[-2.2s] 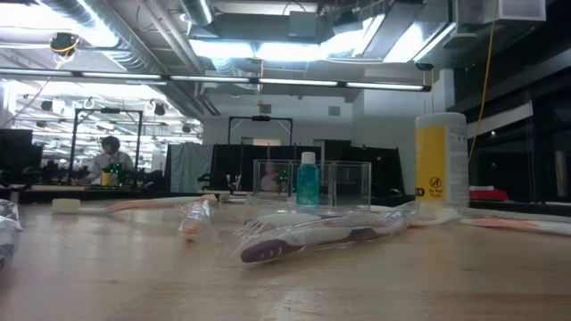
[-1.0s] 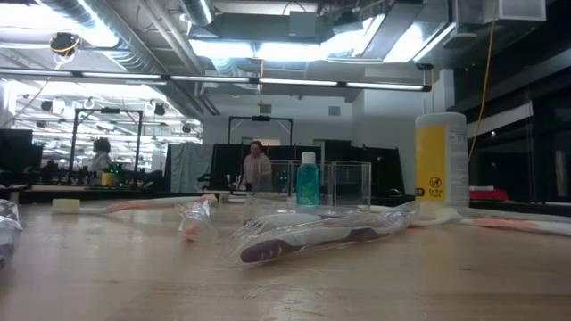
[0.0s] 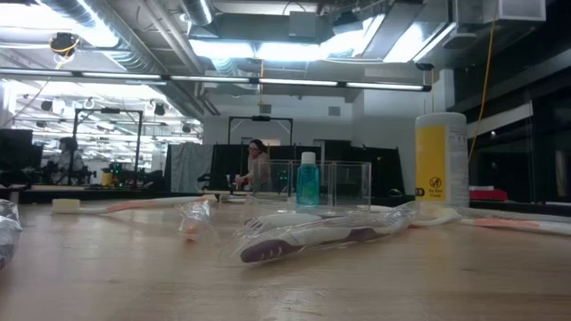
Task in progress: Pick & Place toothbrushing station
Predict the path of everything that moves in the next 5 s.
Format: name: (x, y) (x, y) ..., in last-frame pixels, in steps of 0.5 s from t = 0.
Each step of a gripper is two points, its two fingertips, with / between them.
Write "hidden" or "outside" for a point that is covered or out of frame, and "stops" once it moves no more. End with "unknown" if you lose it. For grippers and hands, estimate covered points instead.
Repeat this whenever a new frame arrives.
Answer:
small blue mouthwash bottle: hidden hidden hidden (323, 49) (343, 107) (347, 123) (341, 124) (333, 122) (310, 114) stops
robot's left gripper: outside outside outside (171, 99)/(187, 68) (181, 109)/(199, 83) (192, 99)/(211, 70) (195, 102)/(215, 74) (204, 106)/(224, 81) (209, 145)/(233, 119) (210, 146)/(235, 120) (225, 130)/(249, 101)
robot's right gripper: outside outside outside (334, 35)/(336, 44) (362, 89)/(363, 96) (349, 97)/(350, 102) (353, 108)/(354, 113) (350, 114)/(352, 120) (319, 97)/(320, 103) (316, 99)/(322, 105) (312, 95)/(322, 101)

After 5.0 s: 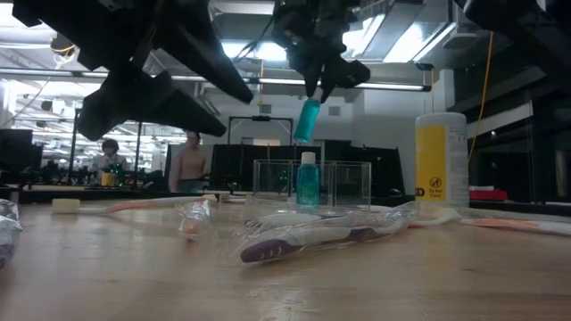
small blue mouthwash bottle: (309, 115) (310, 119) (312, 123) (314, 129) (320, 143) (322, 158) (321, 169) (320, 172) (319, 174) stops
robot's left gripper: (225, 130)/(249, 101) (231, 121)/(255, 90) (236, 119)/(260, 88) (237, 119)/(261, 88) (237, 119)/(261, 88) (238, 118)/(262, 87) (238, 118)/(262, 87) (239, 116)/(263, 84) stops
robot's right gripper: (312, 95)/(322, 101) (326, 117)/(338, 121) (322, 102)/(334, 106) (315, 106)/(326, 110) (326, 124)/(338, 128) (319, 138)/(331, 141) (319, 147)/(331, 150) (319, 154)/(331, 156) stops

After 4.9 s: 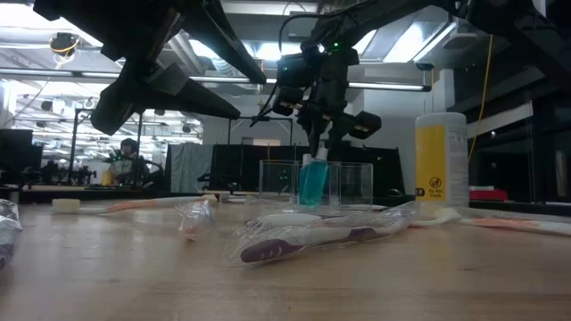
robot's left gripper: (239, 114)/(263, 82) (240, 114)/(263, 82) (240, 113)/(263, 82) (240, 113)/(263, 82) (240, 113)/(263, 82) (240, 113)/(263, 82) (244, 116)/(267, 88) (242, 17)/outside outside (203, 11)/(204, 6) (244, 121)/(245, 118)
robot's right gripper: (316, 155)/(328, 159) (317, 155)/(330, 159) (315, 155)/(330, 159) (306, 152)/(321, 157) (305, 152)/(320, 157) (304, 151)/(322, 157) (287, 115)/(306, 126) outside outside outside outside

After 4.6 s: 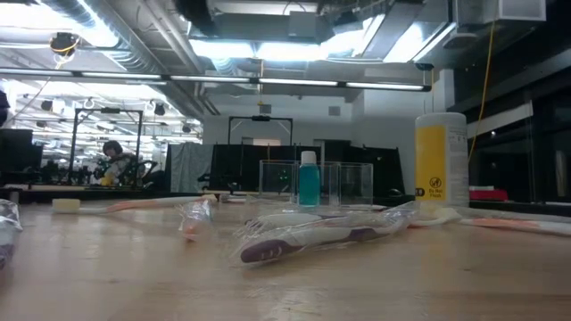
wrapped purple and white toothbrush: (255, 199) (255, 199) (255, 199) (257, 199) (259, 199) (267, 185) (280, 154) (294, 98) (289, 43) (277, 4) hidden
robot's left gripper: (213, 41)/(213, 37) (247, 135)/(247, 132) (280, 168)/(281, 165) (286, 181)/(289, 179) (293, 199)/(296, 198) (294, 188)/(294, 188) (304, 120)/(304, 120) (314, 74)/(314, 74) outside outside outside

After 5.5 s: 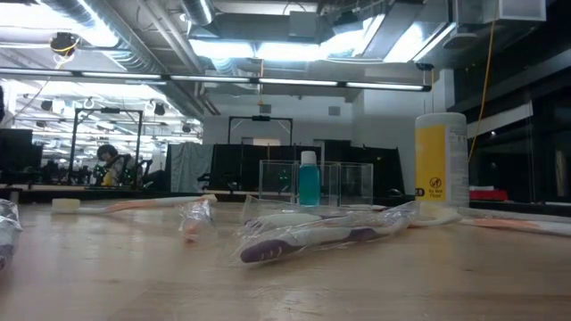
wrapped purple and white toothbrush: hidden hidden hidden (282, 113) (282, 143) (282, 161) (283, 164) stops
orange and white toothbrush: (180, 200) (180, 200) (180, 200) (180, 200) (180, 200) (180, 200) (180, 200) (180, 200) (181, 200) (182, 200) (202, 155)
robot's left gripper: outside outside (267, 26)/(267, 26) (283, 78)/(283, 78) (285, 114)/(285, 113) (278, 126)/(287, 114) (239, 121)/(252, 112) (157, 176)/(167, 176) (139, 201)/(147, 205) (143, 210)/(146, 211) (174, 187)/(175, 187)

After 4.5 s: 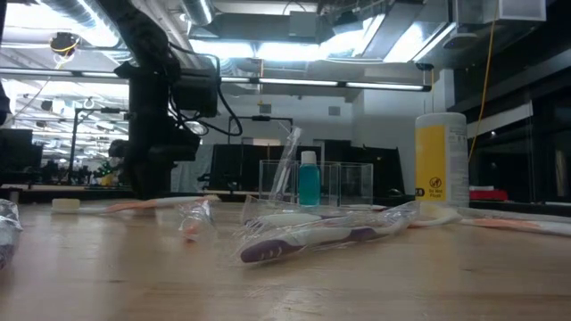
orange and white toothbrush: (182, 200) (202, 155) hidden hidden hidden hidden hidden hidden hidden hidden hidden
robot's left gripper: (143, 210)/(146, 211) (174, 187)/(175, 187) (246, 27)/(247, 24) outside outside outside outside outside outside outside outside

